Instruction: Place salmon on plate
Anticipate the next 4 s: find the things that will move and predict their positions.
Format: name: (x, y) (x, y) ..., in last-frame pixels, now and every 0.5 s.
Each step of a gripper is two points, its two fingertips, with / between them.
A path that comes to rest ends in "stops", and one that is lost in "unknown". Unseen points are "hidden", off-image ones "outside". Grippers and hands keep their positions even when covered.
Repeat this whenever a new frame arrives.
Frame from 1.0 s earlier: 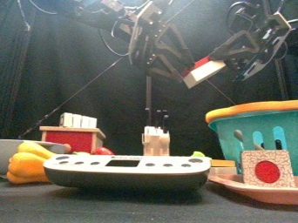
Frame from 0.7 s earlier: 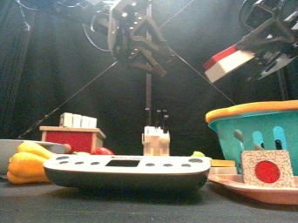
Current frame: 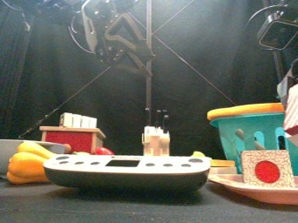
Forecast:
red and white toy salmon block: (295, 112) (296, 121) (291, 88) (281, 64) (271, 39) (280, 43) (293, 77) (296, 124) (296, 154)
left gripper: (153, 58)/(150, 77) (152, 59)/(148, 78) (150, 63)/(147, 82) (147, 68)/(144, 86) (144, 73)/(141, 90) (142, 75)/(140, 92) (142, 75)/(139, 93) (141, 77)/(138, 94) (139, 78)/(137, 95)
right gripper: (286, 103)/(296, 101) (284, 111)/(296, 108) (277, 79)/(296, 74) (273, 50)/(291, 50) (270, 22)/(284, 26) (285, 22)/(294, 29) outside outside outside

